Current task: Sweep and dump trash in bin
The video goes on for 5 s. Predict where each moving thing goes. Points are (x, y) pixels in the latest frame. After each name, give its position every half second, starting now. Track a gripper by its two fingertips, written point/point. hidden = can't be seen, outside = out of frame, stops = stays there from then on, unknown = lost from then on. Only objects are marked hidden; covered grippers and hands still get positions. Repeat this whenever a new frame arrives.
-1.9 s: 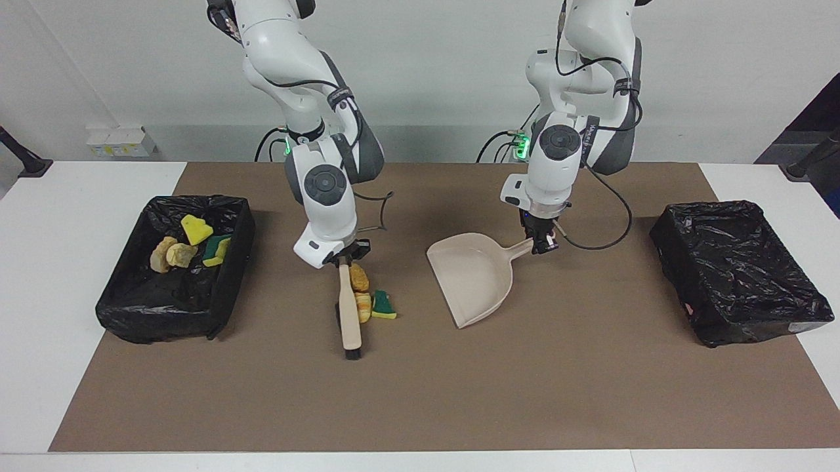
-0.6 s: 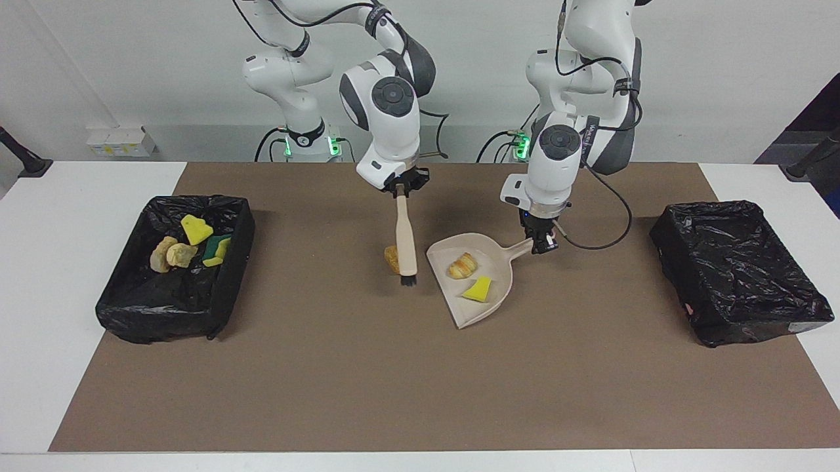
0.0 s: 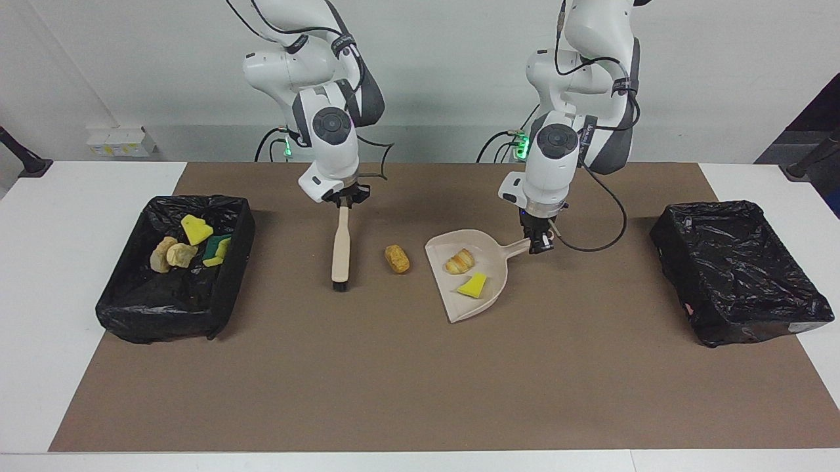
beige hand brush: (341, 245) (397, 243) (437, 240) (413, 236) (376, 232) (361, 237) (307, 261) (316, 269) (373, 262) (423, 248) (447, 234)
brown toy potato: (396, 260) (415, 257) (453, 244) (444, 251) (390, 277) (365, 286) (343, 286) (344, 286) (395, 273) (444, 259) (468, 252)
toy croissant: (459, 262) (458, 260) (462, 261) (457, 263) (458, 268) (461, 268) (466, 266) (466, 266) (466, 266) (472, 266) (482, 265)
robot's right gripper: (340, 206)/(349, 207) (387, 207)/(396, 206) (426, 204)/(435, 203) (408, 200)/(417, 198) (369, 194)/(379, 193) (360, 198)/(369, 197) (295, 222)/(305, 222) (314, 229)/(323, 228) (372, 226)/(381, 224) (414, 211)/(423, 209) (435, 199)/(444, 197)

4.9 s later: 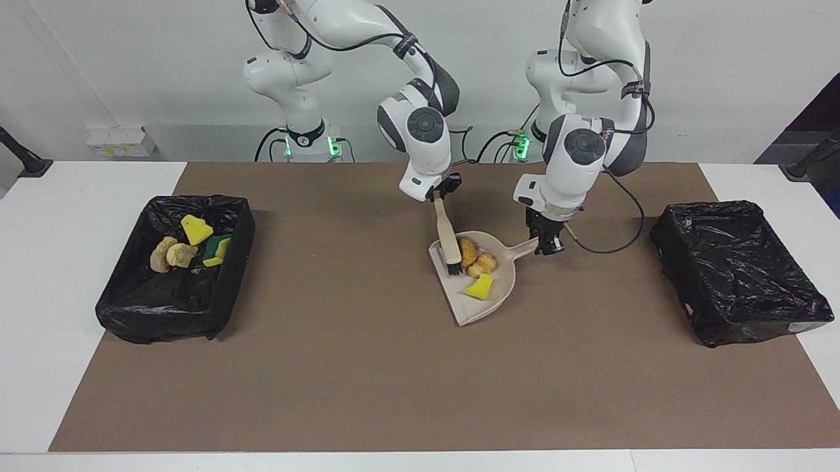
beige hand brush: (446, 235) (451, 232) (453, 232) (454, 228) (450, 216) (447, 198) (460, 187) stops
beige dustpan: (476, 274) (476, 275) (476, 278) (481, 282) (499, 291) (539, 303) (591, 290) (656, 258) (740, 244) (777, 233) (780, 215)
brown toy potato: (467, 252) (472, 252) (472, 254) (472, 260) (480, 271) (515, 282) (562, 270) (622, 242) (700, 233) (738, 227) (736, 221)
toy croissant: (482, 265) (486, 266) (486, 269) (489, 272) (505, 280) (540, 289) (587, 276) (648, 245) (724, 232) (762, 224) (765, 211)
yellow-green sponge piece: (479, 287) (480, 288) (482, 292) (488, 297) (507, 305) (551, 315) (606, 302) (674, 269) (758, 251) (798, 240) (796, 226)
robot's left gripper: (532, 244)/(538, 253) (529, 244)/(536, 253) (532, 246)/(538, 255) (536, 247)/(543, 257) (541, 249)/(549, 258) (576, 257)/(586, 266) (622, 232)/(634, 241) (670, 194)/(684, 201) (736, 174)/(751, 179) (785, 160)/(802, 163) (802, 146)/(818, 149)
robot's right gripper: (433, 200)/(442, 198) (437, 199)/(445, 197) (439, 197)/(448, 195) (437, 190)/(446, 188) (433, 178)/(443, 177) (441, 163)/(450, 163) (450, 158)/(458, 158) (448, 158)/(456, 158) (445, 161)/(457, 162) (442, 165)/(472, 166) (402, 175)/(438, 178)

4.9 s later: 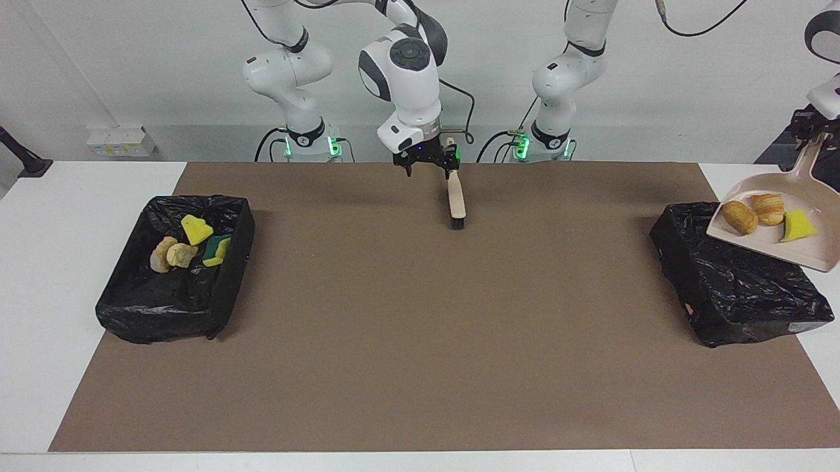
beige dustpan: (780, 215) (781, 212) (784, 210) (794, 212) (806, 216) (730, 240) (638, 252) (583, 255) (500, 271) (449, 294) (453, 291)
brown toy potato: (739, 218) (722, 238) (720, 259) (721, 264) (721, 265) hidden (721, 265) stops
toy croissant: (768, 210) (746, 220) (724, 228) (701, 231) (696, 232) hidden (696, 232) stops
yellow-green sponge piece: (798, 226) (784, 226) (773, 226) (749, 238) (755, 245) stops
robot's left gripper: (801, 147)/(818, 151) (816, 138)/(832, 144) outside outside outside (782, 166)/(801, 172) (647, 177)/(664, 180) (540, 190)/(554, 191) (467, 222)/(480, 224) (447, 236)/(459, 237) (445, 236)/(457, 236)
robot's right gripper: (411, 175)/(446, 178) (326, 162)/(365, 169) (265, 157)/(308, 166) (231, 160)/(277, 168) (224, 160)/(269, 169) (221, 160)/(266, 169) (213, 161)/(259, 169) stops

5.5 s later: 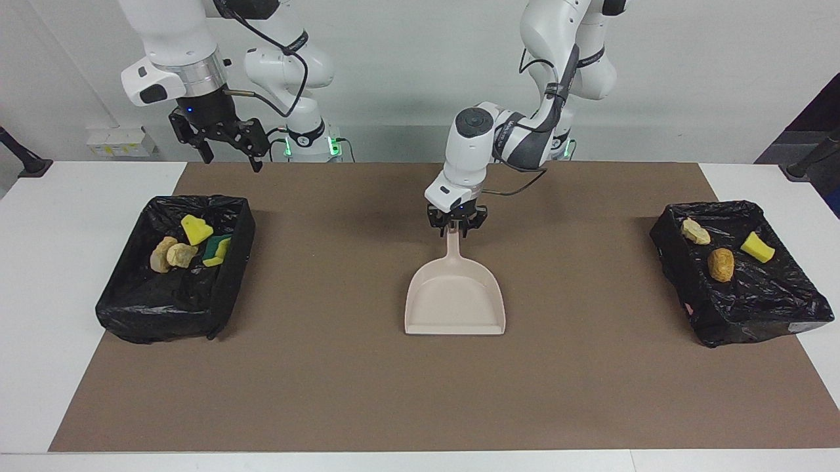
robot's left gripper: (438, 233)/(470, 234) (482, 240)/(519, 237) (563, 213)/(603, 212) (630, 180)/(675, 180) (633, 159)/(679, 159) (635, 158)/(681, 159) (638, 160)/(684, 160) stops

